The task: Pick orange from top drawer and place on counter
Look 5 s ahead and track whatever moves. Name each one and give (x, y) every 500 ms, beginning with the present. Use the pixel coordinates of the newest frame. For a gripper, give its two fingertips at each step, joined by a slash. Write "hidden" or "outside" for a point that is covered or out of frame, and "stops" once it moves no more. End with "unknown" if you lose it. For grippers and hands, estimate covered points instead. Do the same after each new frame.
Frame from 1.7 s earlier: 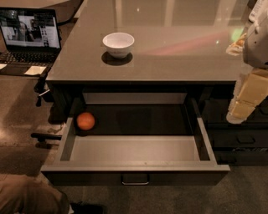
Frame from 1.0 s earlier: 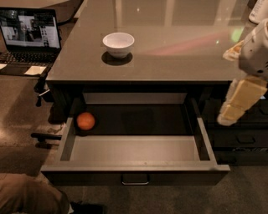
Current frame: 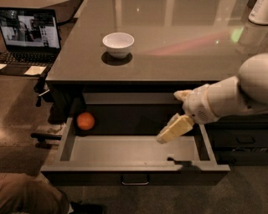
robot gripper: (160, 140)/(175, 94) (158, 135)/(176, 90) (153, 133)/(173, 90) (144, 133)/(165, 92) (131, 131)/(149, 93) (117, 134)/(131, 97) (106, 137)/(118, 100) (96, 139)/(107, 102) (89, 140)/(100, 103) (82, 143)/(95, 105) (77, 144)/(90, 107)

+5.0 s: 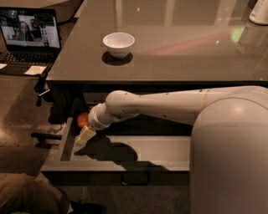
orange: (86, 121) (85, 124) (86, 125) (91, 125) (103, 122) (112, 116) (106, 103) (98, 87) (101, 74) (107, 65) (113, 56)
robot gripper: (77, 144)/(90, 107) (78, 137)/(85, 114) (80, 135)/(85, 116) (85, 135)/(91, 116) (98, 133)/(103, 112) (107, 128)/(112, 105) (100, 116)/(106, 90) (91, 100)/(98, 74) (92, 86)/(100, 64) (97, 74)/(105, 57) (101, 62)/(110, 50)

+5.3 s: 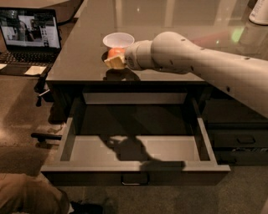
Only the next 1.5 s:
orange: (117, 57) (122, 58) stops
robot gripper: (106, 62)/(114, 51) (111, 63)/(120, 52) (113, 64)/(122, 53) (107, 70)/(125, 47)

